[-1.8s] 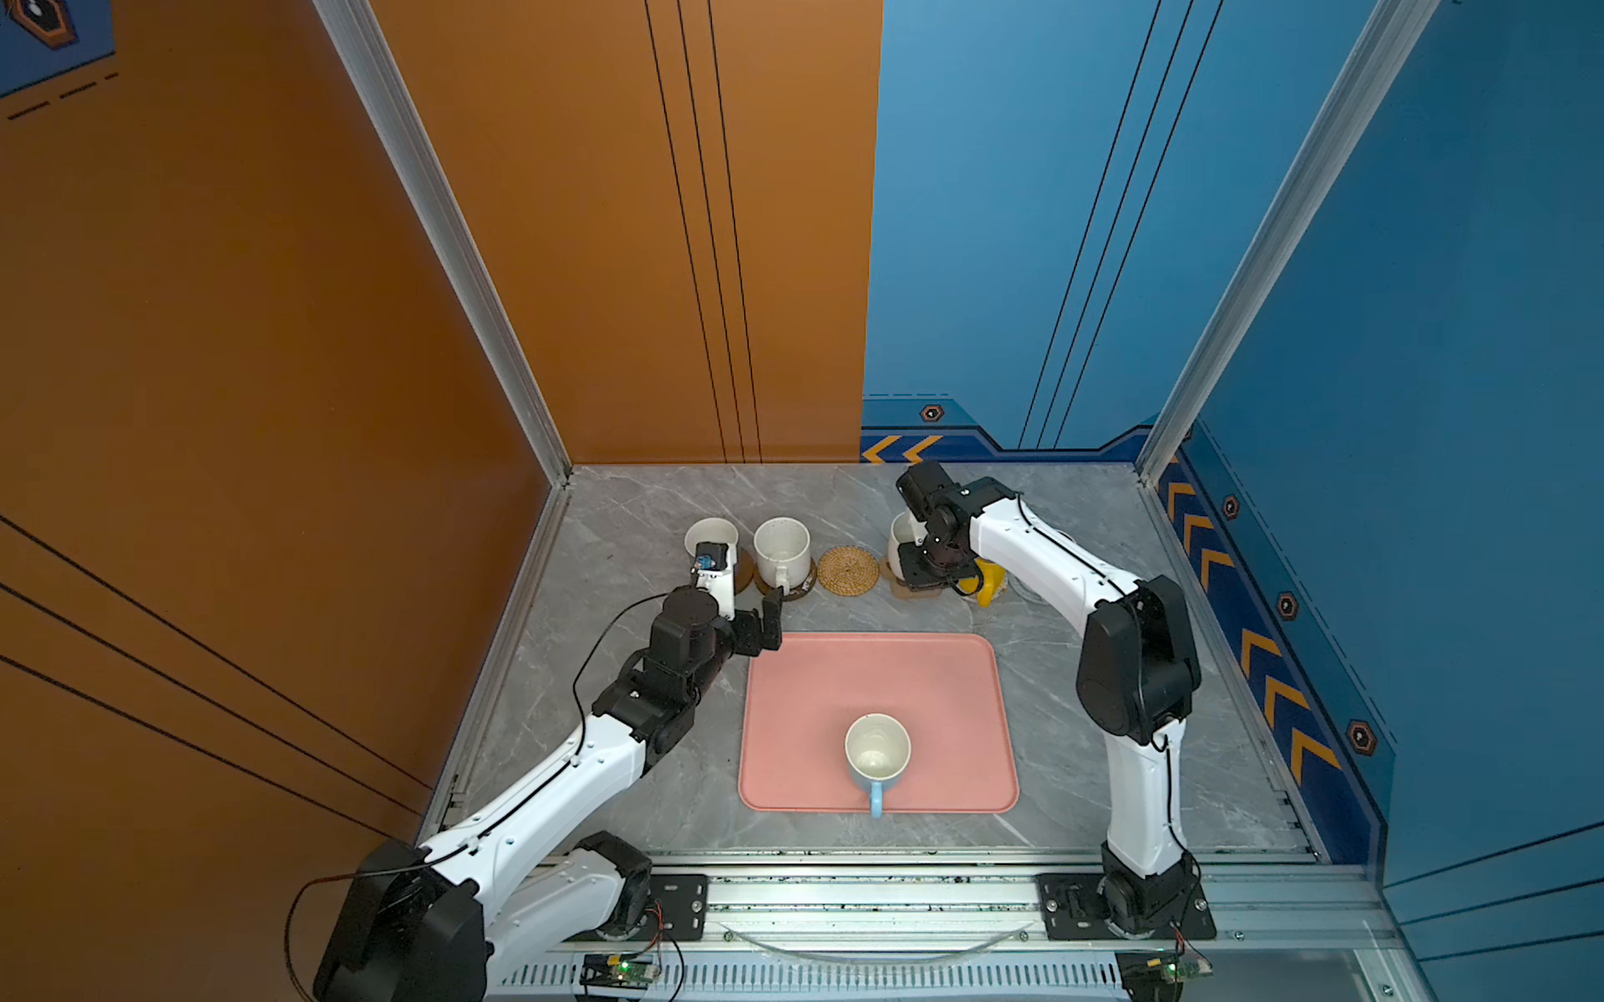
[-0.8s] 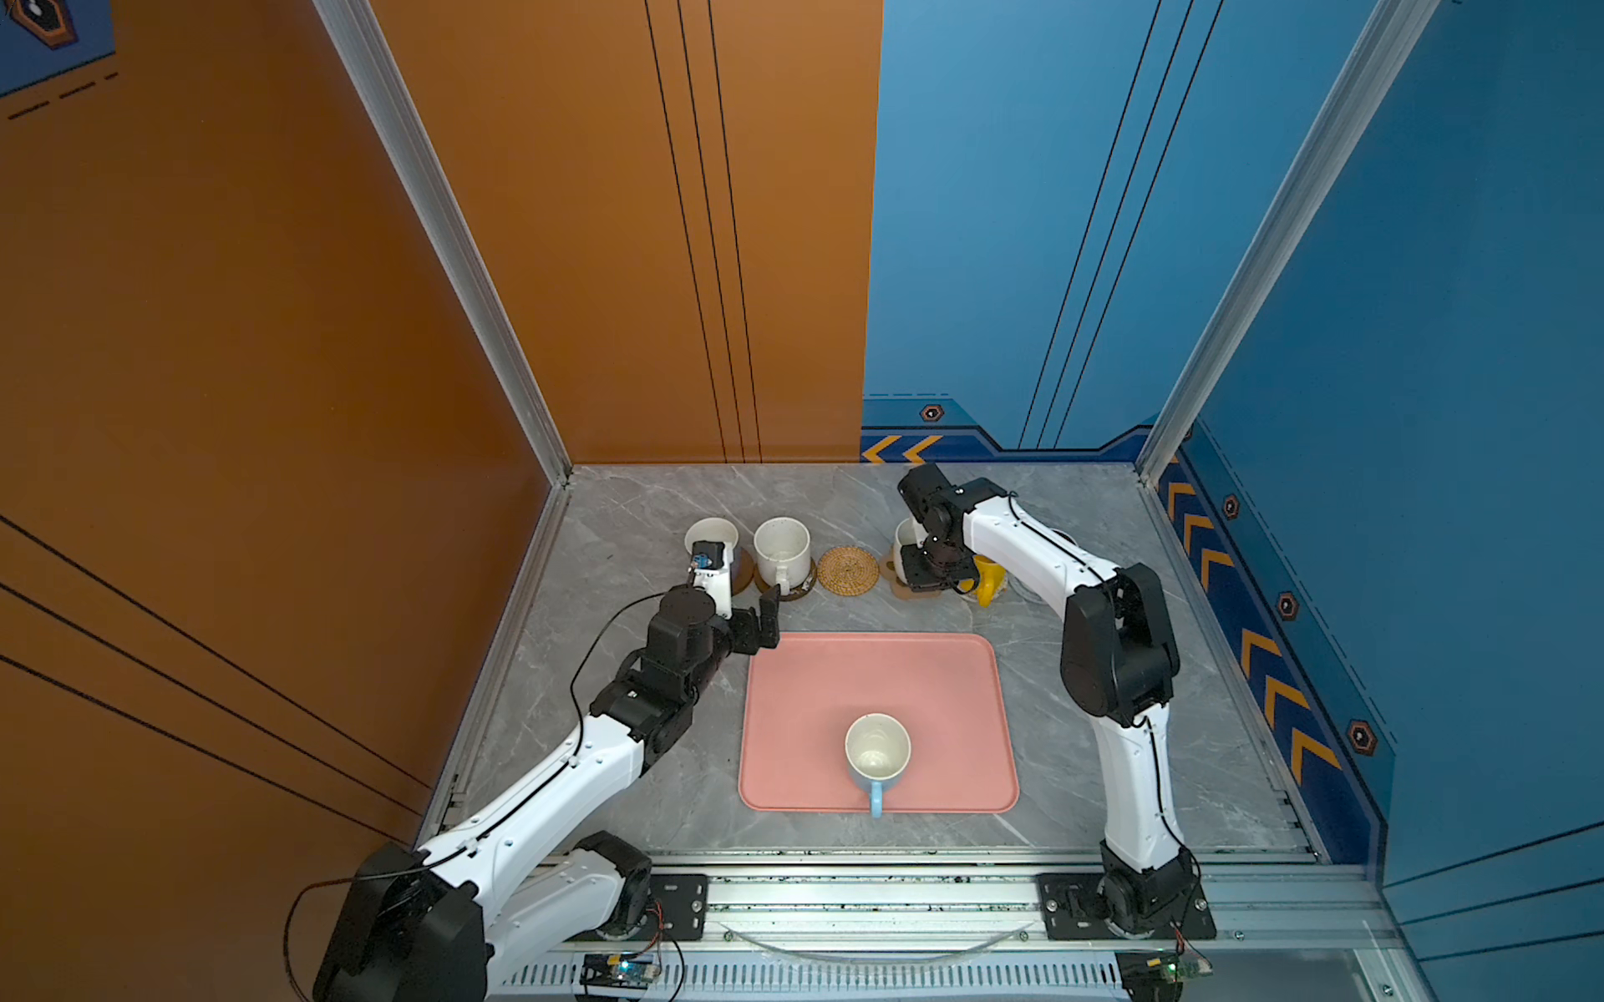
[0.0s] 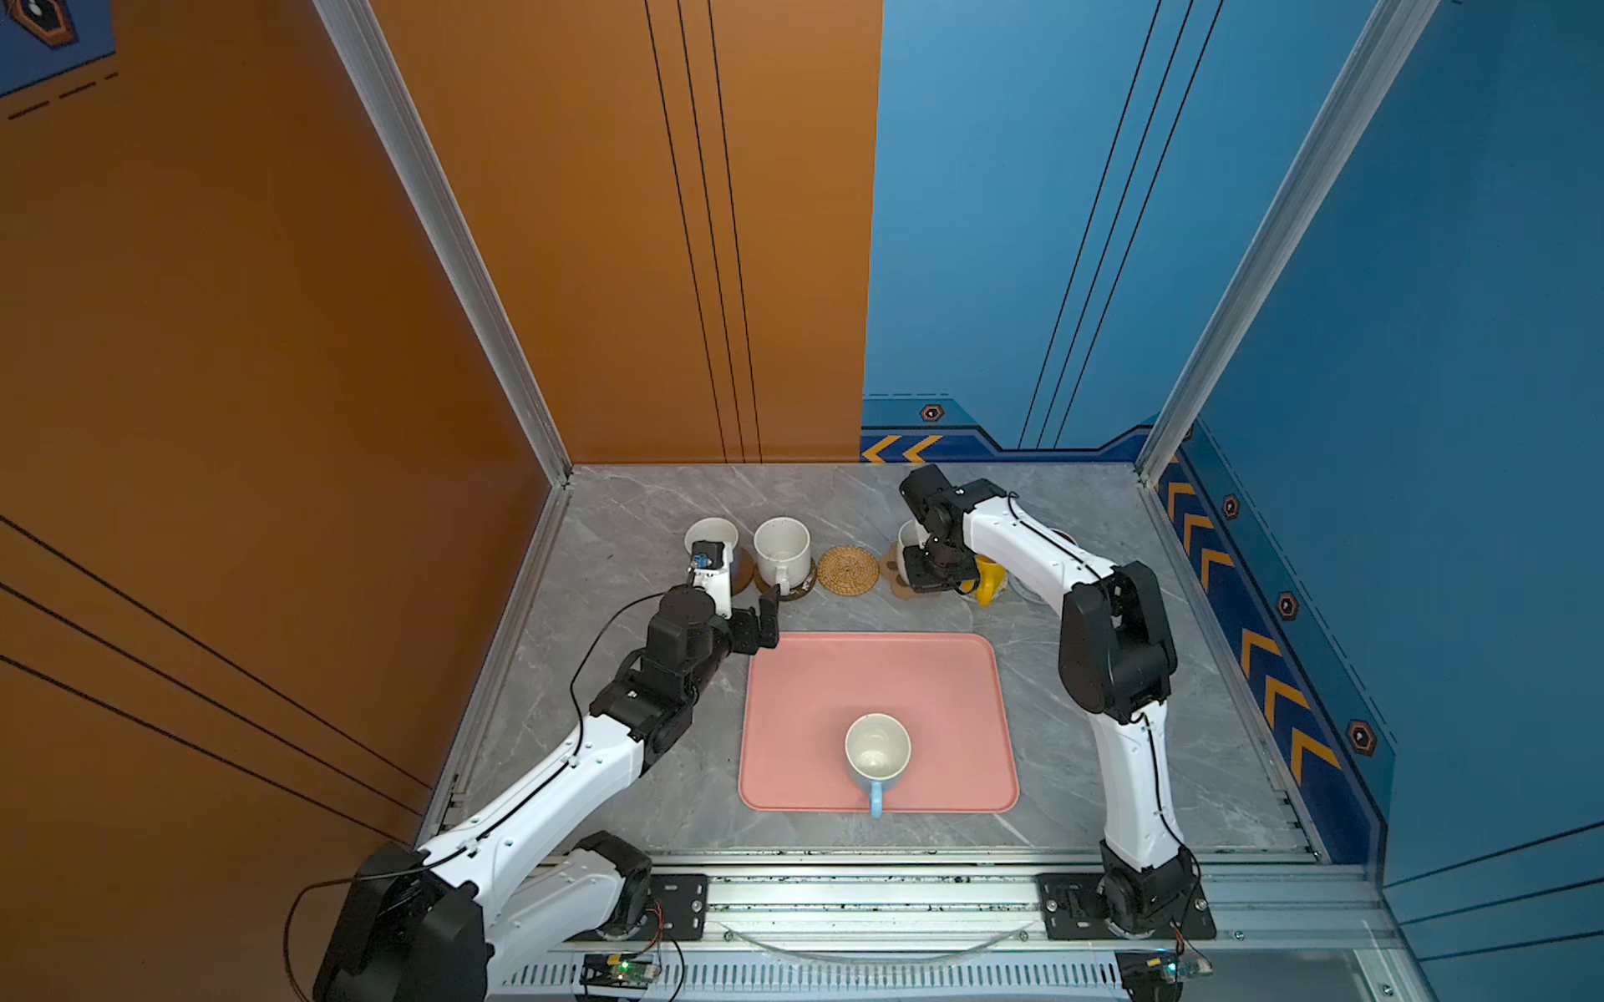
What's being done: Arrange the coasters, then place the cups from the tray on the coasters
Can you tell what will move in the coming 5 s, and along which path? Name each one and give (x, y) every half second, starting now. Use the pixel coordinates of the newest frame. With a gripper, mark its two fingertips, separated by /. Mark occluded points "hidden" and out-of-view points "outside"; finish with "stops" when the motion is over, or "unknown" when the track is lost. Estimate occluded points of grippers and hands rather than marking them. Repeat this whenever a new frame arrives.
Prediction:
robot's right gripper: (927, 587)/(933, 586) (926, 585)/(932, 584) (926, 584)/(932, 584) (925, 585)/(933, 584) (918, 586)/(940, 582) (915, 564)/(951, 559) (929, 534)/(980, 527) (874, 560)/(944, 538) (910, 503)/(990, 523) (931, 515)/(1014, 526) (1054, 499)/(1137, 519)

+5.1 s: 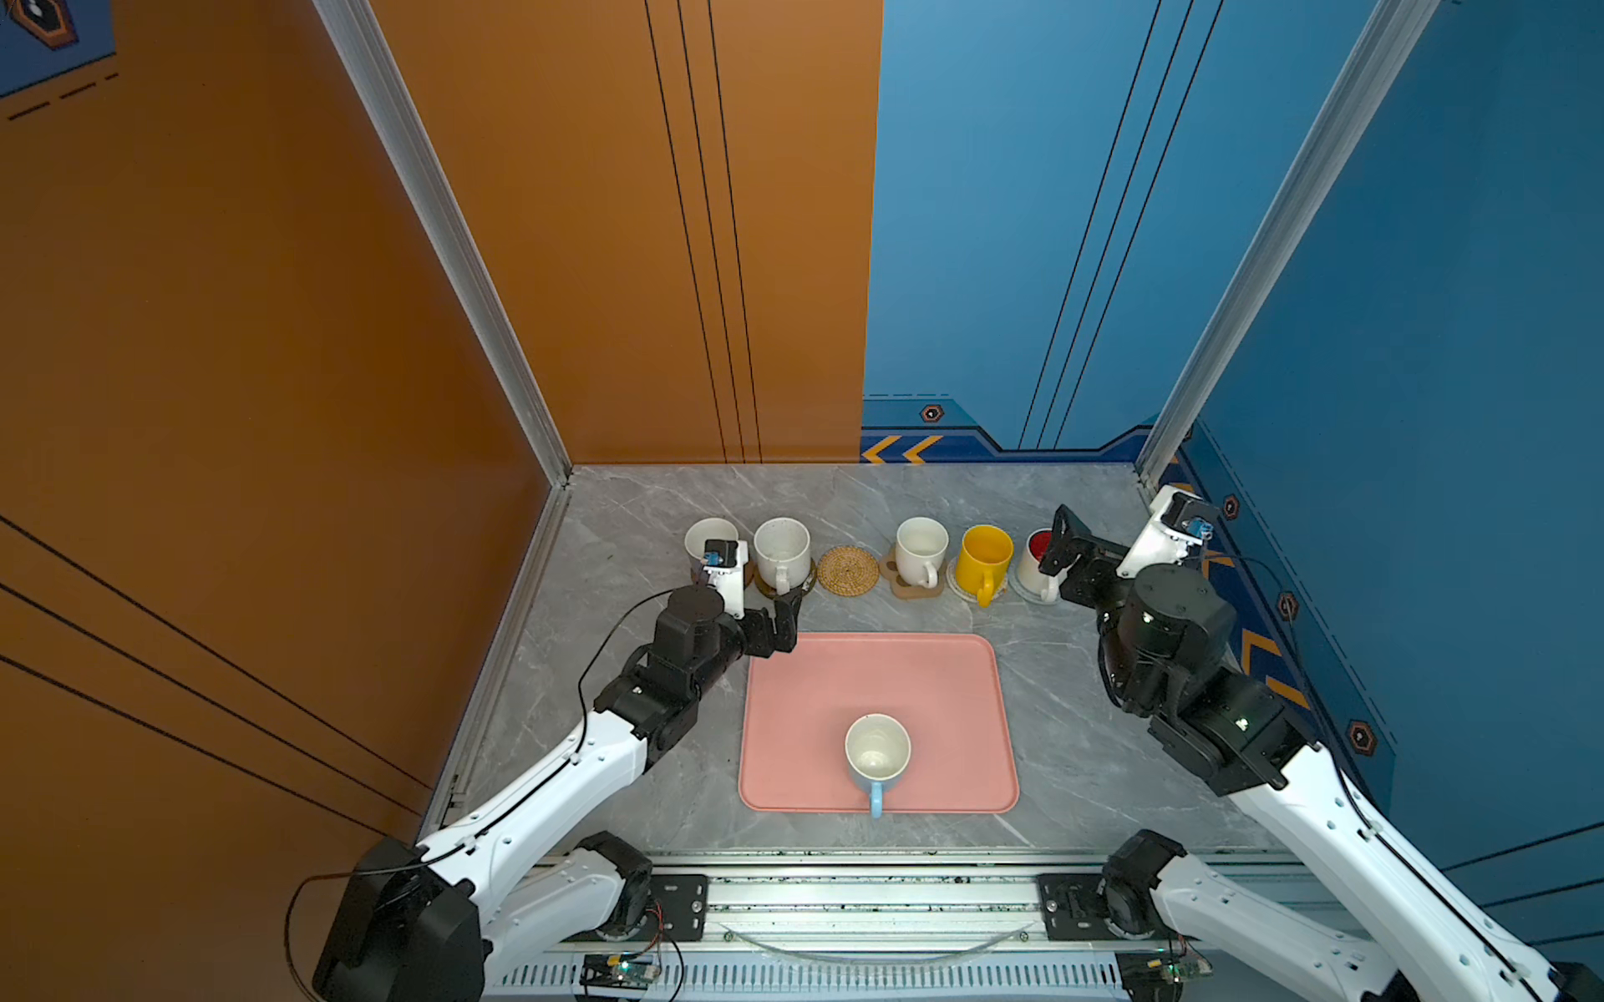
robot's left gripper: (740, 585)/(801, 594) (816, 629)/(872, 659) (823, 754)/(870, 793) (829, 789)/(880, 823) (838, 795)/(886, 824) (847, 799)/(891, 823) (848, 804)/(887, 824) (851, 803)/(884, 820) (857, 805)/(878, 815) stops
robot's right gripper: (1059, 512)/(1137, 537) (1028, 563)/(1097, 592) (1029, 575)/(1095, 607) (1019, 578)/(1083, 609) (1017, 579)/(1080, 611) (1018, 579)/(1081, 611) stops

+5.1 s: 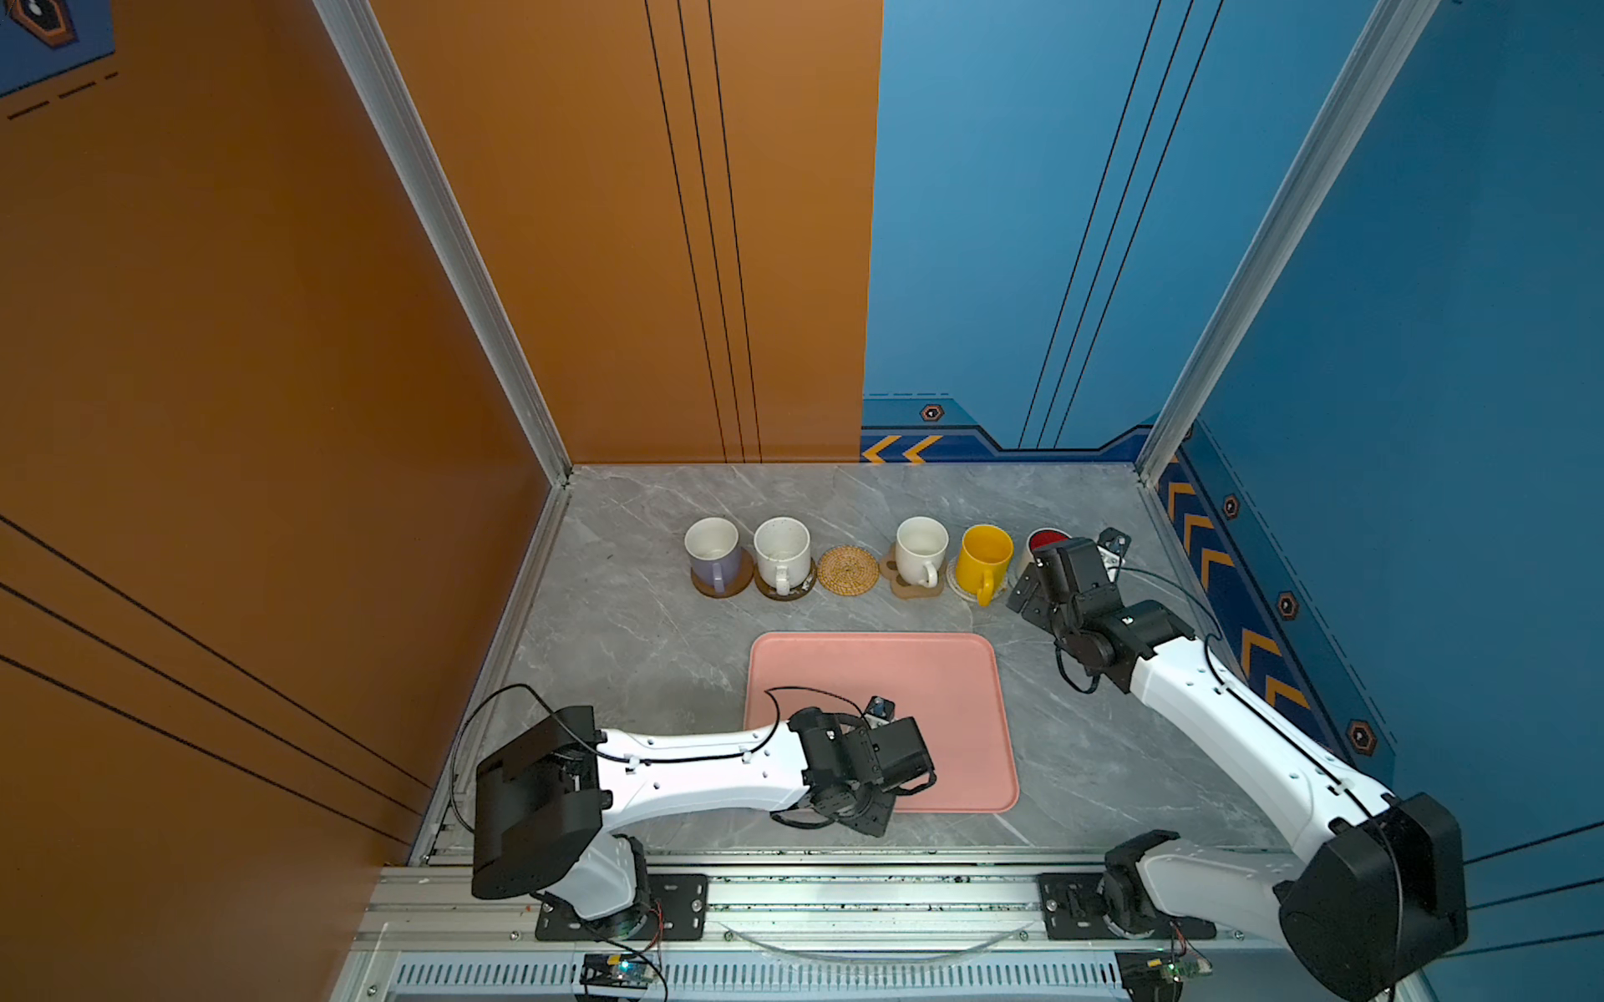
robot's left gripper: (853, 800)/(872, 808) (855, 802)/(863, 806) (854, 801)/(863, 805) (848, 796)/(857, 800) (846, 784)/(855, 787) (845, 783)/(853, 786) (839, 782)/(858, 790) (838, 782)/(853, 788) (841, 781)/(851, 785) (841, 772)/(851, 775) (845, 735)/(854, 738)

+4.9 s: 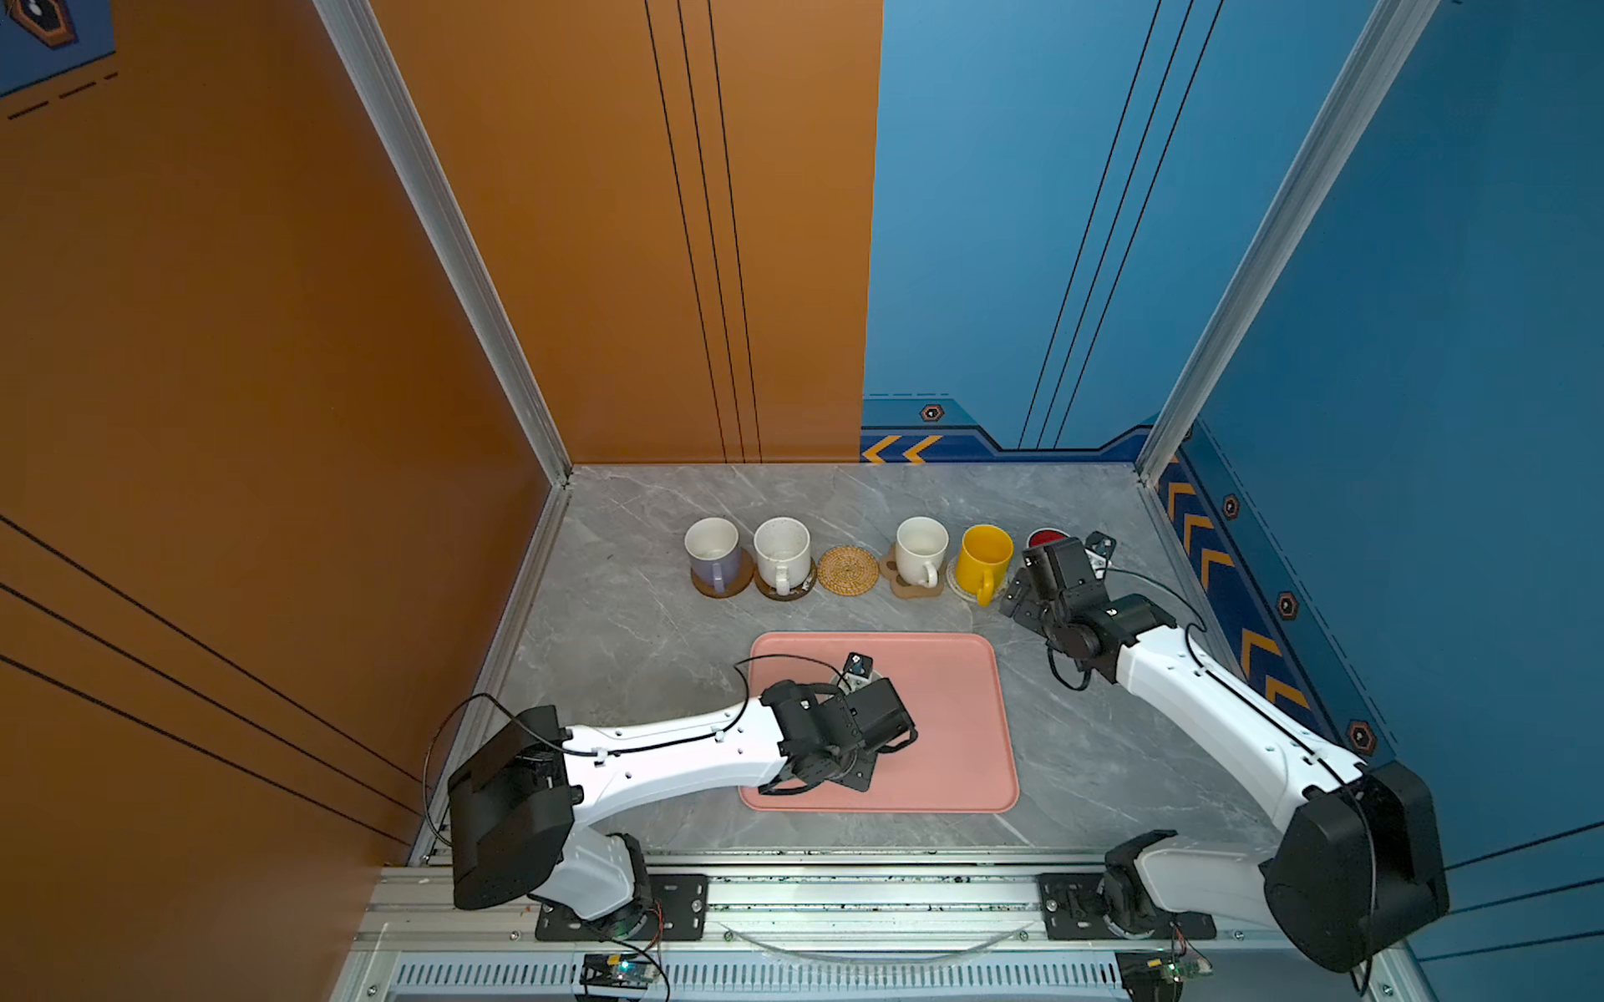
light blue mug: hidden (870, 636) hidden hidden hidden hidden hidden hidden (847, 549) stops
robot's left gripper: (841, 749)/(850, 752) (854, 682)/(863, 684) (855, 638)/(863, 640) (853, 605)/(862, 608) (847, 594)/(855, 596) (850, 584)/(858, 586) (851, 569)/(859, 570) stops
robot's right gripper: (1019, 593)/(1081, 624) (1019, 593)/(1081, 624) (1011, 581)/(1072, 612) (1000, 577)/(1059, 601) stops

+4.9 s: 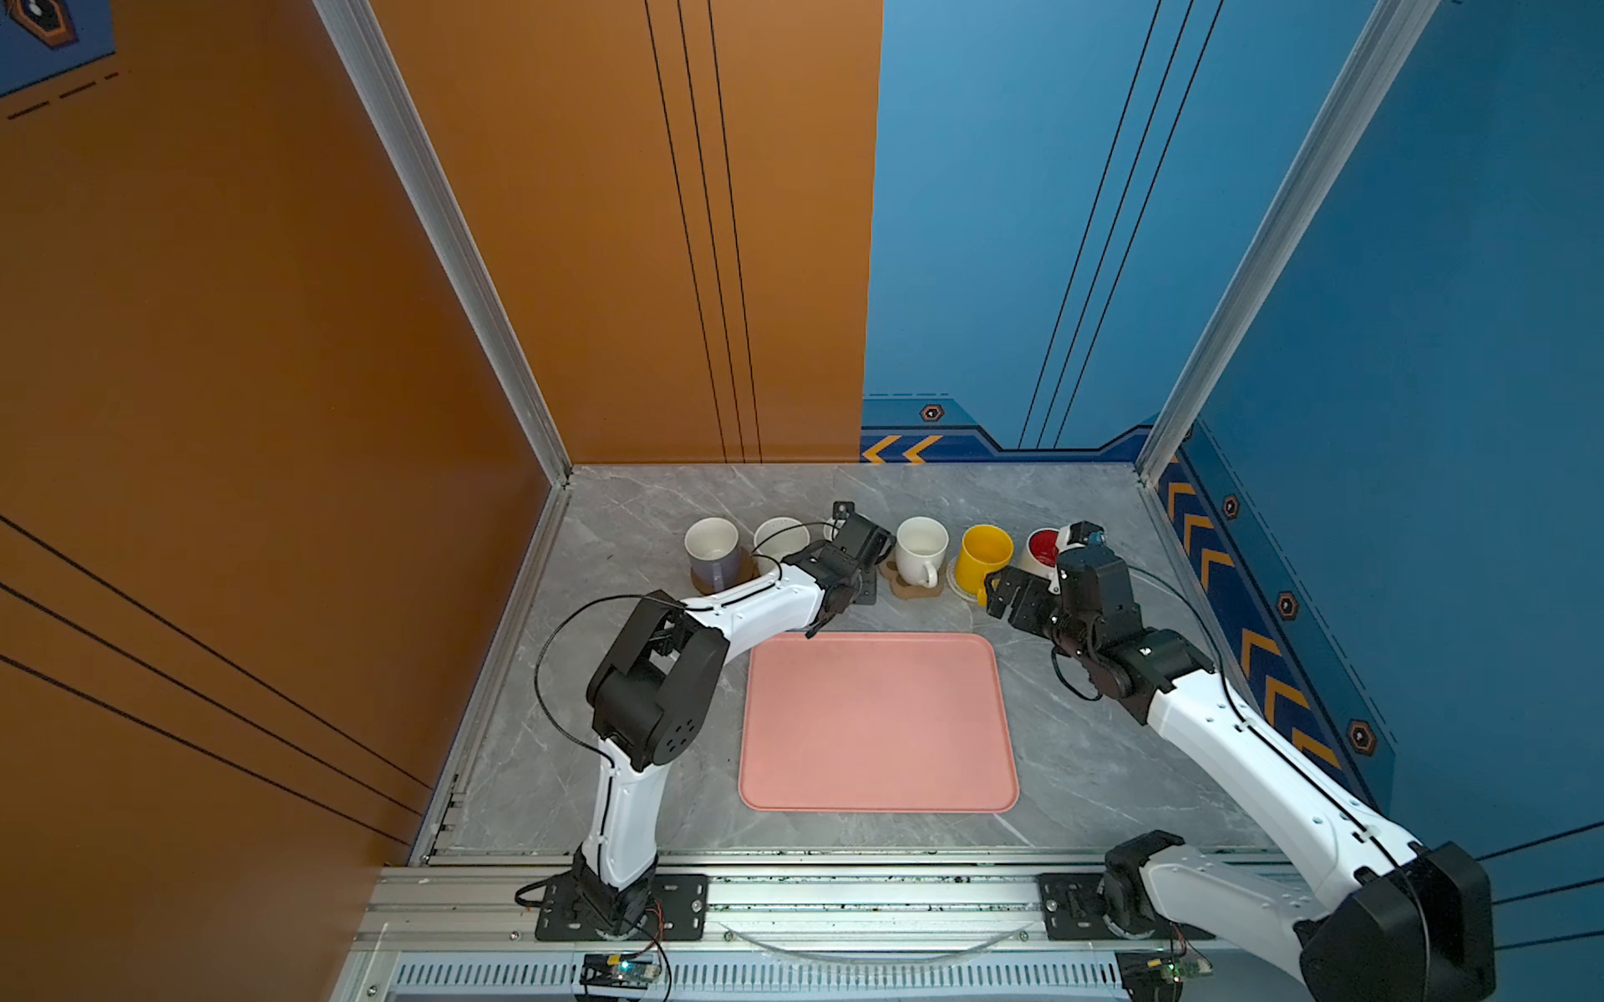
robot's left gripper: (843, 574)/(851, 574) (842, 574)/(850, 574) (843, 573)/(850, 573) (842, 573)/(850, 573) (841, 573)/(851, 574) (838, 573)/(856, 574) (828, 571)/(868, 575) (820, 554)/(878, 560) (799, 544)/(865, 557) (725, 564)/(795, 582) (643, 592)/(713, 598)
robot's right gripper: (991, 580)/(1050, 600) (990, 580)/(1049, 600) (989, 581)/(1047, 601) (989, 581)/(1047, 601) (989, 581)/(1047, 601) (989, 581)/(1047, 601) (988, 581)/(1047, 601) (987, 581)/(1046, 601) (983, 579)/(1047, 597) (994, 574)/(1065, 590) (1058, 594)/(1137, 608)

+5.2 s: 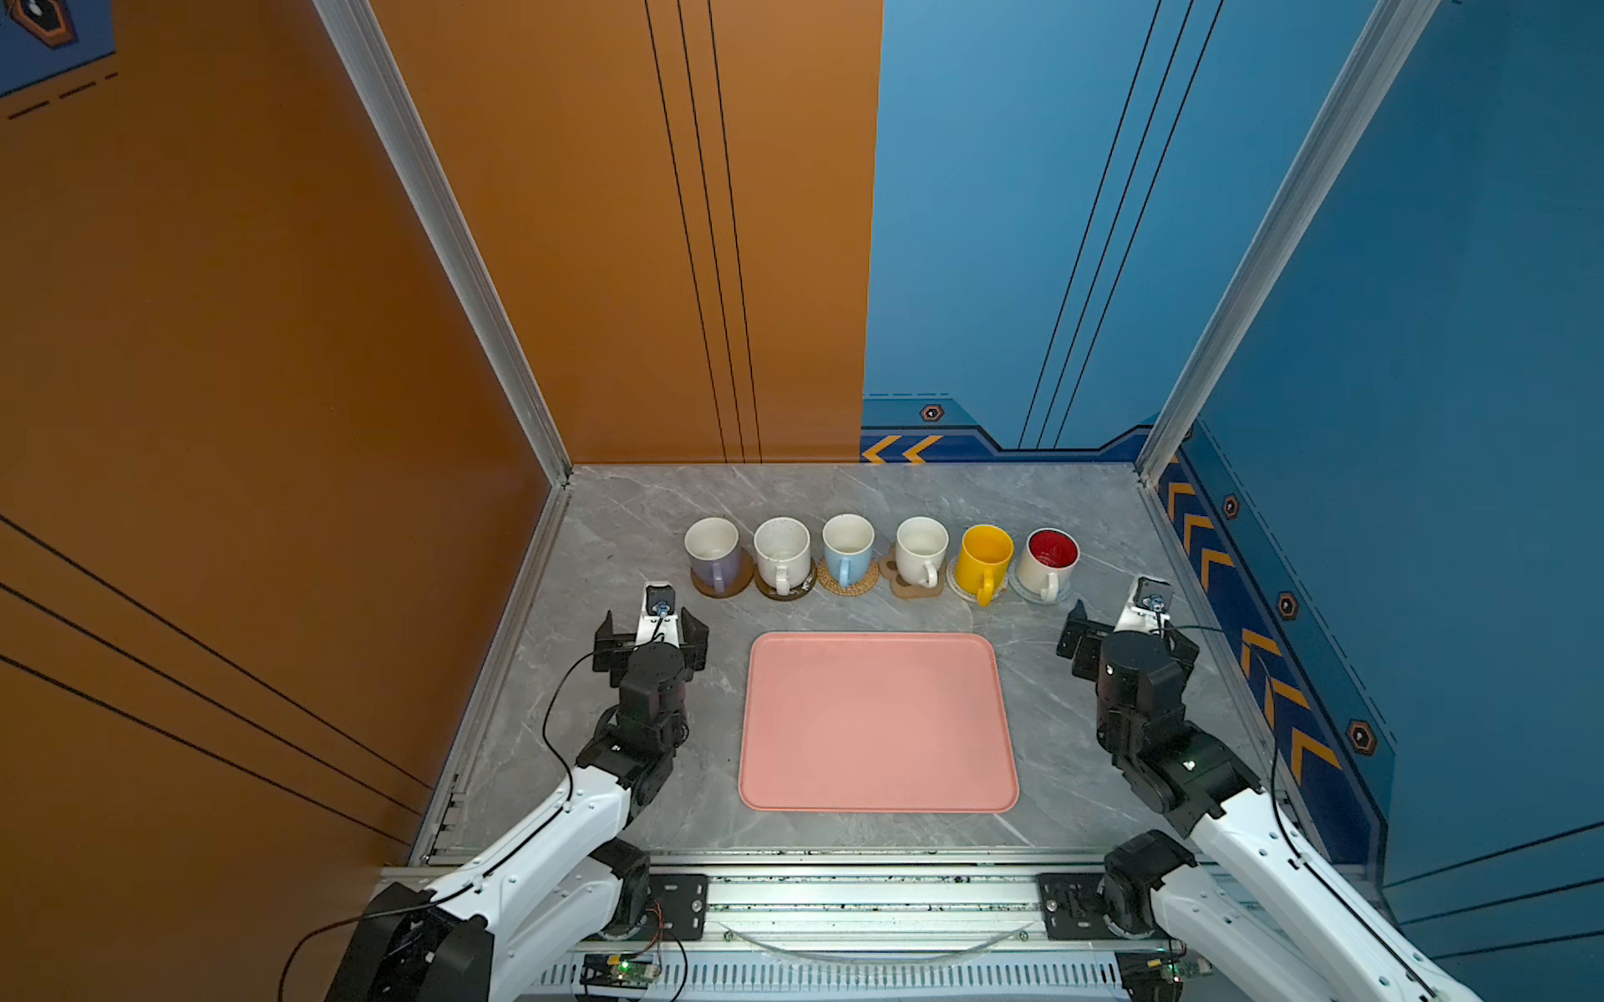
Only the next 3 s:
robot's right gripper: (1082, 605)/(1160, 625) (1086, 613)/(1159, 634) (1072, 615)/(1139, 633) (1054, 602)/(1118, 615) stops

